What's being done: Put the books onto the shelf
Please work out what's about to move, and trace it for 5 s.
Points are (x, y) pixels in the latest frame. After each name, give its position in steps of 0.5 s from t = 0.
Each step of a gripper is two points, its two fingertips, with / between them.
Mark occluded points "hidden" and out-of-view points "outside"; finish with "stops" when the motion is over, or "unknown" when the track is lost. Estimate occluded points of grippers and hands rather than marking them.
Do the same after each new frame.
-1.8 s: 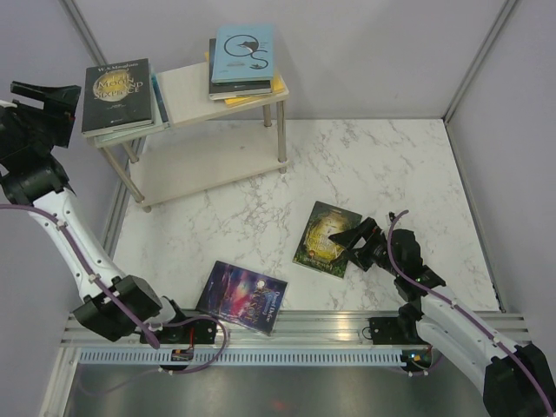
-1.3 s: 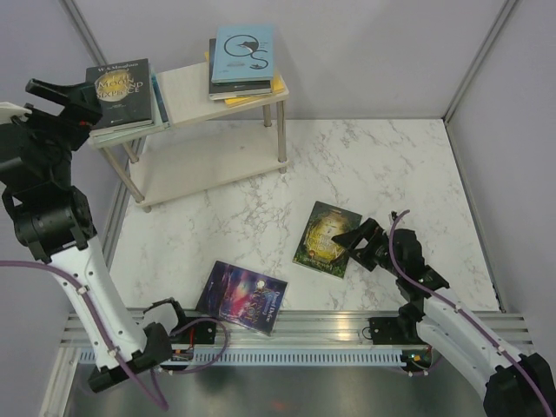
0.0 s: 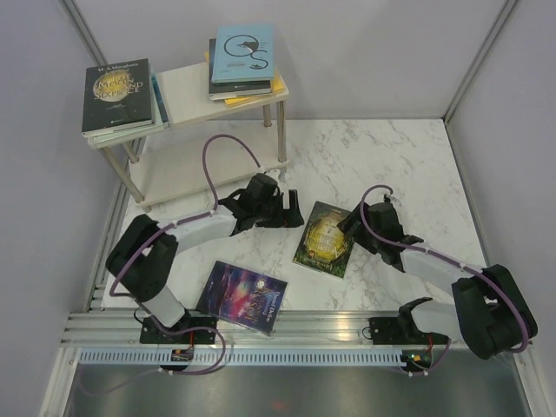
green book with golden cover art: (328, 239) (307, 239) (310, 256) (313, 256) (317, 256) (318, 255) (315, 251) (313, 249) (314, 241) (314, 240) (314, 252)
robot's left gripper: (278, 221)/(302, 221) (308, 211)/(330, 211) (346, 231)/(362, 237) (316, 198)/(341, 203) (269, 257)/(293, 253) (280, 273)/(302, 268) (286, 250)/(307, 241) (277, 239)/(298, 233) (295, 232)/(313, 229) (294, 230)/(310, 226) (296, 249)/(310, 244)
robot's right gripper: (339, 226)/(358, 240) (301, 257)/(319, 265) (285, 269)/(302, 267) (323, 234)/(342, 231) (348, 213)/(369, 220) (333, 226)/(349, 232) (330, 234)/(338, 238) (333, 246)/(343, 251) (329, 234)/(336, 238) (328, 234)/(334, 238) (320, 250)/(323, 251)

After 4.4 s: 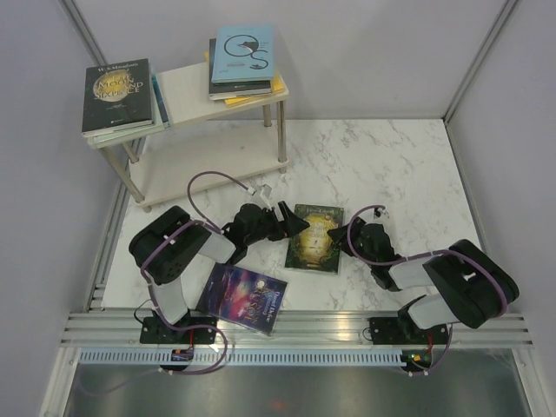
green book with golden cover art: (314, 238) (314, 253) (309, 246) (304, 239) (298, 232) (290, 219) (273, 194) (229, 134) (161, 68) (121, 54) (118, 63)
robot's left gripper: (294, 230)/(310, 226) (296, 243)/(309, 239) (287, 254)/(300, 249) (266, 244)/(278, 241) (271, 246)/(276, 246) (273, 243)/(273, 243) (255, 220)/(256, 220) (218, 158)/(220, 158) (135, 91)/(138, 90) (107, 76)/(108, 74) (99, 80)/(100, 78)
robot's right gripper: (328, 234)/(334, 238) (321, 251)/(325, 253) (323, 250)/(324, 250) (318, 237)/(319, 237) (311, 231)/(312, 231) (306, 220)/(306, 221) (309, 206)/(317, 210) (320, 210)/(328, 214) (322, 218)/(330, 221) (319, 227)/(327, 231) (316, 231)/(324, 235)

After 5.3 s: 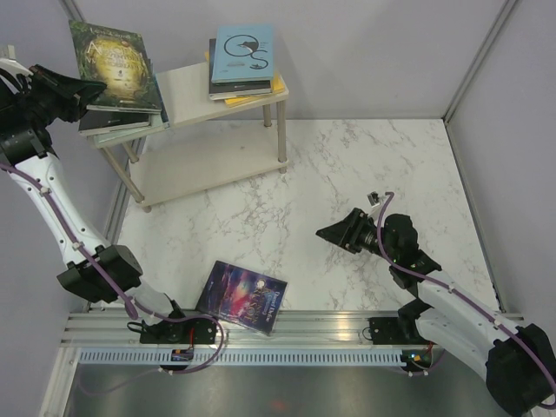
green book with golden cover art: (116, 69) (117, 81) (123, 83) stops
purple Robinson Crusoe book: (242, 297) (242, 297) (242, 297) (242, 297) (241, 297) (236, 294) (230, 291) (225, 289) (225, 289) (224, 289) (227, 285)
robot's left gripper: (102, 87)/(103, 85) (94, 100)/(98, 88) (79, 106)/(87, 87) (90, 129)/(106, 108) (193, 223)/(209, 210) (209, 244)/(223, 232) (212, 256)/(226, 244) (220, 258)/(233, 247) (221, 256)/(234, 245) (224, 250)/(236, 239) (225, 249)/(236, 239)
robot's right gripper: (317, 232)/(324, 236) (318, 234)/(325, 238) (319, 236)/(326, 240) (313, 242)/(323, 246) (276, 255)/(287, 256) (282, 279)/(295, 280) (267, 292)/(279, 294) (255, 249)/(265, 253) (254, 252)/(264, 253) (238, 310)/(249, 309) (228, 328)/(240, 327)

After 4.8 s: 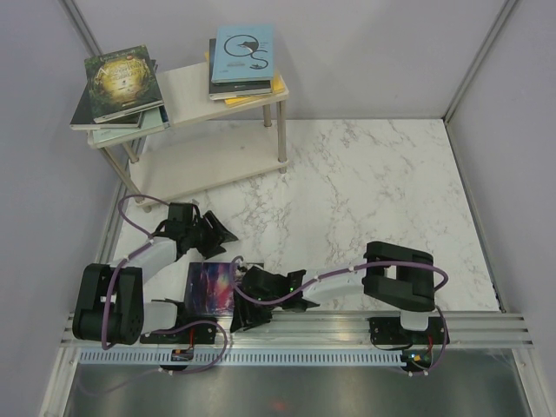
purple Robinson Crusoe book: (224, 289) (233, 274) (242, 260) (264, 260) (283, 265) (288, 272) (293, 276) (280, 262) (276, 240) (276, 230) (277, 224)
robot's left gripper: (225, 249)/(236, 239) (223, 246)/(234, 235) (216, 241)/(227, 231) (238, 248)/(248, 239) (258, 258)/(269, 250) (284, 276)/(293, 271) (292, 277)/(294, 275) (278, 260)/(281, 259) (276, 237)/(277, 235) (278, 232)/(279, 230) (280, 229)/(280, 225)
robot's right gripper: (232, 328)/(244, 326) (234, 299)/(245, 299) (260, 243)/(270, 246) (300, 232)/(311, 237) (305, 246)/(316, 251) (299, 248)/(309, 253) (302, 250)/(313, 255) (305, 255)/(322, 260) (299, 255)/(310, 262) (298, 247)/(302, 252) (301, 244)/(303, 247)

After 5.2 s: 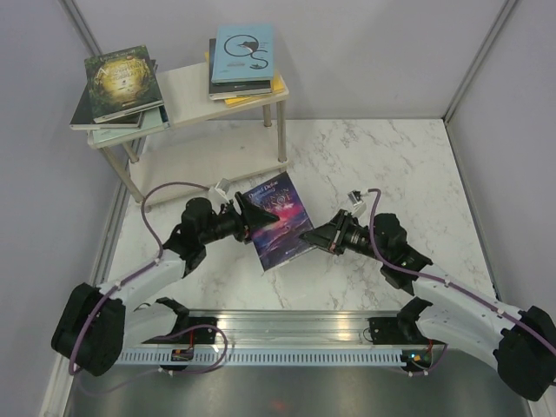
purple Robinson Crusoe book: (278, 222) (276, 167) (274, 112) (267, 78) (256, 58) (245, 37) (239, 48) stops
robot's left gripper: (272, 228)/(278, 217) (236, 231)/(254, 219) (226, 241)/(248, 230) (226, 242)/(247, 231) (226, 246)/(247, 235) (229, 247)/(249, 236) (230, 246)/(250, 235) (230, 246)/(250, 235) (217, 220)/(239, 213) (172, 184)/(201, 184) (153, 213)/(181, 198)
robot's right gripper: (301, 237)/(301, 238) (311, 225)/(313, 226) (310, 150)/(312, 151) (270, 63)/(272, 66) (270, 54)/(270, 57) (263, 53)/(263, 57) (264, 42)/(265, 64) (297, 45)/(297, 66) (324, 114)/(326, 116) (339, 199)/(353, 192) (342, 213)/(360, 209)

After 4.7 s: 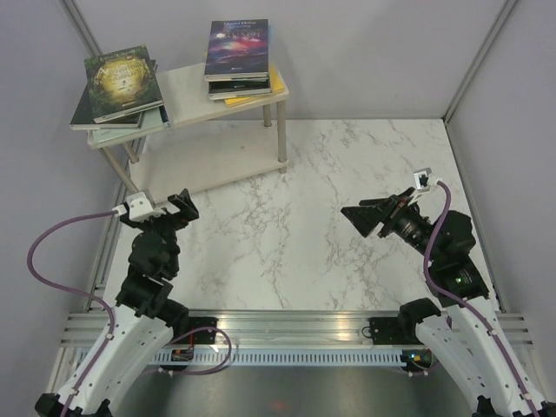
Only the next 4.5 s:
robot's left gripper: (154, 200)/(184, 189) (156, 227)/(183, 213) (172, 204)/(201, 200) stops
robot's right gripper: (343, 207)/(360, 201) (341, 219)/(358, 216) (336, 224)/(352, 222) (338, 213)/(357, 216) (366, 203)/(393, 210) (382, 196)/(410, 202) (382, 199)/(410, 203) (382, 195)/(410, 198) stops

